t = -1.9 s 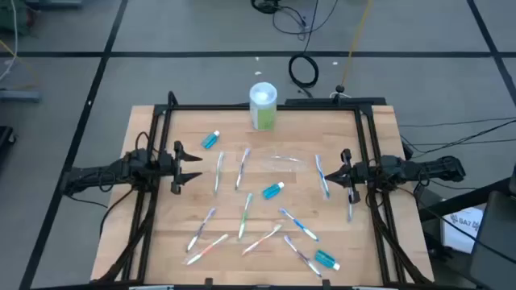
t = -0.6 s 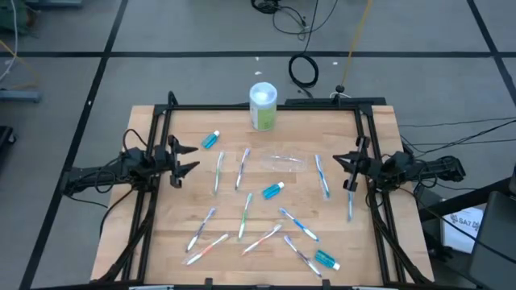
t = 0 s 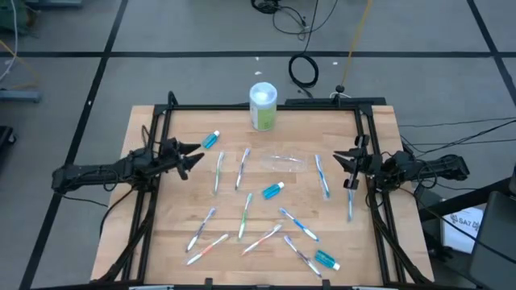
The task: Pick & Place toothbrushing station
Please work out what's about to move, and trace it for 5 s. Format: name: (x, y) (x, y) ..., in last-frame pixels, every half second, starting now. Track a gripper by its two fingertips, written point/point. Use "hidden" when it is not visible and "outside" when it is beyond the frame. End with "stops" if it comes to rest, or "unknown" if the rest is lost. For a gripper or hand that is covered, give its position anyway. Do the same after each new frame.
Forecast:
light green and white toothbrush: (218, 173) (218, 173) (218, 173) (217, 172) (216, 170) (217, 166) (226, 153) (235, 139) (245, 129) (254, 136) (269, 139)
robot's left gripper: (202, 146)/(205, 154) (209, 149)/(216, 156) (213, 157)/(221, 162) (215, 160)/(223, 165) (215, 161)/(220, 165) (217, 163)/(219, 164) (223, 162)/(224, 162) (246, 136)/(246, 136) (253, 122)/(254, 123) (263, 127)/(263, 127) (281, 130)/(281, 131)
robot's right gripper: (329, 159)/(330, 156) (318, 154)/(319, 148) (312, 146)/(315, 140) stops

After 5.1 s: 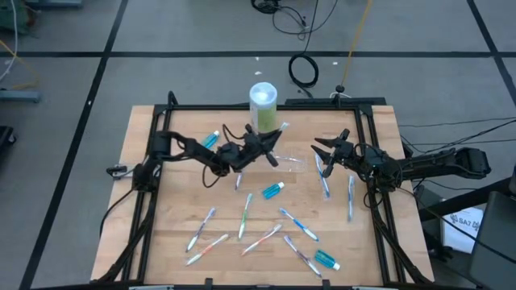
small blue mouthwash bottle: (210, 139) (210, 139) (210, 139) (210, 139) (210, 139) (210, 139) (211, 140) (211, 140) (211, 141) (216, 140) (222, 137)
robot's left gripper: (281, 131)/(281, 132) (281, 139)/(281, 139) (276, 142)/(280, 147) (262, 134)/(271, 142) (228, 126)/(236, 134) (217, 133)/(225, 141) (214, 129)/(221, 136) (215, 132)/(221, 139) (216, 134)/(221, 139) (217, 135)/(221, 138) (233, 125)/(236, 129)

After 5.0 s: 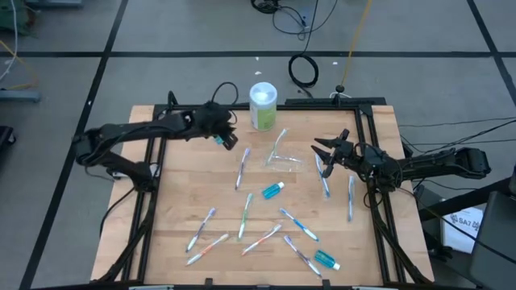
small blue mouthwash bottle: (222, 137) (248, 142) (249, 172) (249, 180) (249, 180) (252, 176) (252, 176) (251, 175) (251, 167) (257, 158) (267, 153)
robot's left gripper: (233, 125)/(236, 129) (256, 136)/(257, 142) (259, 169)/(257, 175) (259, 177)/(256, 184) (259, 177)/(256, 184) (260, 173)/(258, 180) (260, 173)/(258, 180) (261, 171)/(258, 180) (263, 162)/(260, 174) (259, 157)/(258, 169) (240, 147)/(241, 159)
robot's right gripper: (311, 145)/(314, 139) (307, 156)/(308, 147) (275, 177)/(272, 163) (259, 183)/(254, 169) (254, 187)/(248, 174) (251, 182)/(247, 171) (251, 181)/(247, 172) (250, 179)/(247, 171) (249, 172)/(248, 166) (252, 165)/(251, 160) (277, 149)/(279, 144)

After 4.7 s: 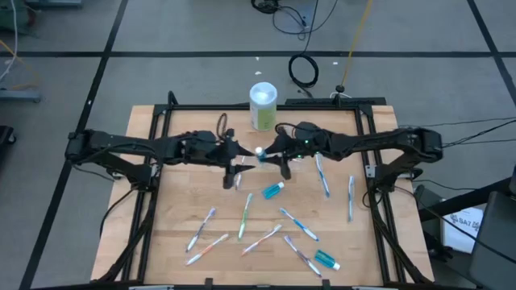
small blue mouthwash bottle: (261, 155) (271, 152) (281, 149) (280, 147) (278, 146) (278, 147) (278, 150) stops
robot's left gripper: (254, 154)/(254, 166) (233, 138)/(236, 149) (232, 144)/(235, 154) (226, 144)/(229, 154) stops
robot's right gripper: (261, 159)/(261, 154) (281, 149)/(283, 145) (281, 151)/(283, 147) (280, 151)/(283, 147) (278, 146)/(281, 143) (275, 150)/(278, 146) (274, 151)/(279, 145) (274, 150)/(279, 143) (282, 159)/(286, 152) (309, 167)/(315, 161) (313, 163)/(319, 159)

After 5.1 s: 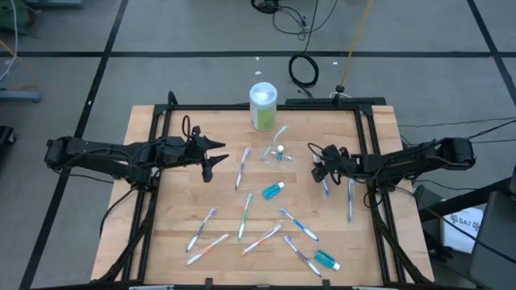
blue and white toothbrush: (322, 176) (323, 176) (328, 173) (318, 149) (304, 149) (292, 148) stops
robot's left gripper: (226, 145)/(229, 155) (226, 145)/(229, 155) (226, 145)/(229, 155) (226, 145)/(229, 155) (226, 145)/(229, 155) (226, 145)/(229, 155) (223, 147)/(226, 157) (223, 161)/(224, 171) (223, 161)/(224, 172) (223, 161)/(224, 171) (226, 162)/(230, 170)
robot's right gripper: (314, 163)/(320, 159) (317, 165)/(321, 162) (316, 164)/(316, 164) (308, 137)/(309, 137) (294, 135)/(294, 135) (278, 138)/(278, 138) (280, 137)/(280, 137) (282, 138)/(283, 137) (280, 141)/(286, 135) (286, 144)/(293, 135) (297, 145)/(304, 136)

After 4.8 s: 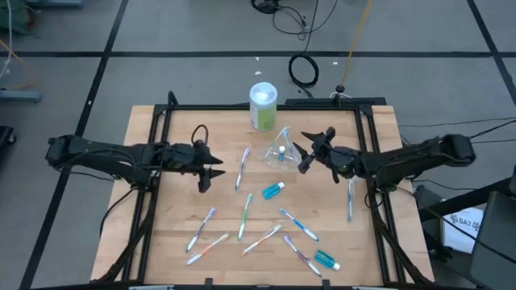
purple and white toothbrush: (242, 169) (242, 169) (242, 169) (242, 169) (240, 169) (236, 168) (243, 152) (254, 137) (271, 133) (271, 140) (270, 146)
robot's left gripper: (223, 163)/(225, 172) (235, 156)/(240, 163) (239, 154)/(245, 160) (240, 154)/(246, 159) (242, 157)/(247, 161) (243, 158)/(244, 158) (248, 143)/(248, 143) (257, 128)/(257, 128) (275, 124)/(275, 124) (275, 131)/(275, 131) (271, 139)/(271, 139)

